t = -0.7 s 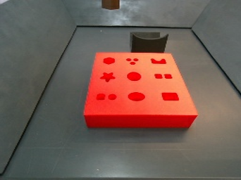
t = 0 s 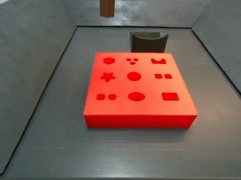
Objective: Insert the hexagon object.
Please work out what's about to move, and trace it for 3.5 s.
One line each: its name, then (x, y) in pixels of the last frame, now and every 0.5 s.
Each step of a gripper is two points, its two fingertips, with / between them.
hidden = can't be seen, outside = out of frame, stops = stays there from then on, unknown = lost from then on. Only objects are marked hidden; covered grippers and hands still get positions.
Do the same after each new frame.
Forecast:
brown hexagonal peg: (107, 5) (111, 13) (114, 21) (110, 29) (108, 37) (108, 43) (108, 47) (109, 49)
gripper: outside outside (122, 15)/(106, 15) (116, 28)/(101, 29) (115, 32)/(100, 33) (114, 38)/(100, 39) (115, 43)/(101, 44) (115, 47)/(102, 47)

